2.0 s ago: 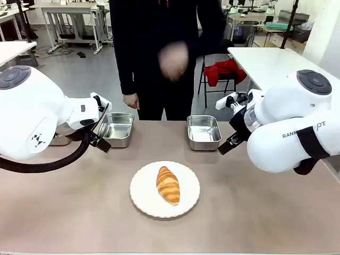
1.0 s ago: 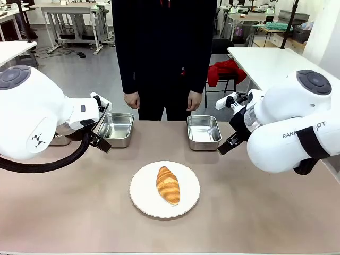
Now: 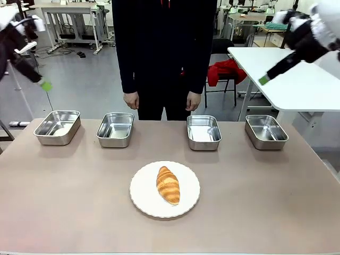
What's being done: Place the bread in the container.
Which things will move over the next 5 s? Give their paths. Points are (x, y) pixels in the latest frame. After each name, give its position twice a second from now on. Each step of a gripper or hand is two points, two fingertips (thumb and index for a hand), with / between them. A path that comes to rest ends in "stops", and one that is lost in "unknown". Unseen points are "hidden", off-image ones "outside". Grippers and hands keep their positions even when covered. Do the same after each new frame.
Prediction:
robot's left gripper: (55, 88)/(46, 78) (45, 92)/(39, 81) (28, 85)/(23, 75) outside outside outside outside outside outside stops
robot's right gripper: (270, 78)/(255, 85) (278, 80)/(264, 87) (301, 73)/(289, 80) (331, 79)/(327, 87) outside outside outside outside stops

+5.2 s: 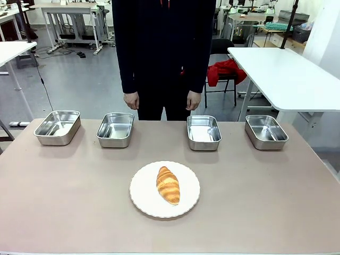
hand on the left: (138, 108)/(135, 109) (138, 108)/(135, 109) (137, 108)/(134, 108) (137, 108)/(134, 108) (137, 108)/(133, 108) (137, 108)/(134, 108) (137, 108)/(134, 108) (138, 108)/(134, 108) (132, 108)/(128, 109) (124, 109)/(118, 111) (104, 107)/(96, 111)

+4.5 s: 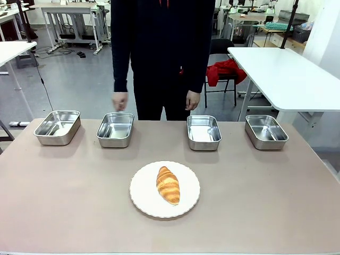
hand on the left: (124, 109)/(118, 111) (104, 107)/(96, 111) (85, 105)/(75, 111) (82, 104)/(70, 110) stops
hand on the right: (186, 109)/(190, 109) (192, 109)/(196, 109) (198, 108)/(202, 109) (206, 107)/(210, 108) (212, 106)/(216, 107) (210, 108)/(213, 108) (193, 110)/(197, 112) stops
robot's left gripper: outside outside outside outside outside outside (36, 56)/(28, 52) (116, 96)/(98, 95) (136, 124)/(115, 121) (138, 119)/(117, 118) (177, 144)/(150, 151)

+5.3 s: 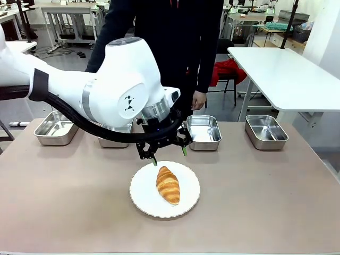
golden croissant: (168, 185) (168, 185) (168, 185) (168, 185) (168, 185) (168, 185) (168, 185) (169, 184) (143, 164) (111, 138) (78, 112)
robot's left gripper: (185, 154)/(157, 163) (183, 171)/(155, 178) (186, 180)/(158, 185) (184, 182)/(157, 188) (181, 184)/(154, 188) (180, 186)/(158, 189) (176, 187)/(160, 189) (176, 186)/(160, 188) (164, 157)/(148, 159) (96, 120)/(80, 118) (90, 113)/(75, 111)

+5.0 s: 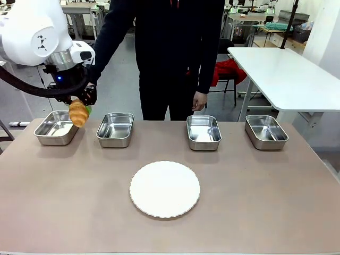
golden croissant: (78, 112) (70, 112) (49, 120) (55, 124) (60, 128) (61, 129) (59, 130) stops
hand on the left: (82, 104)/(71, 110) (82, 104)/(71, 110) (82, 104)/(71, 110) (82, 104)/(71, 110) (82, 104)/(71, 110) (84, 104)/(73, 110) (86, 105)/(76, 110) (93, 105)/(84, 110) (117, 105)/(110, 108) (140, 106)/(137, 107) (140, 105)/(136, 106)
robot's left gripper: (90, 113)/(75, 111) (81, 112)/(67, 110) (60, 120)/(47, 117) (64, 122)/(52, 118) (66, 120)/(52, 115) (69, 120)/(50, 114) (69, 120)/(51, 114) (69, 119)/(50, 113) (61, 123)/(37, 117) (61, 135)/(34, 129) (62, 136)/(35, 130)

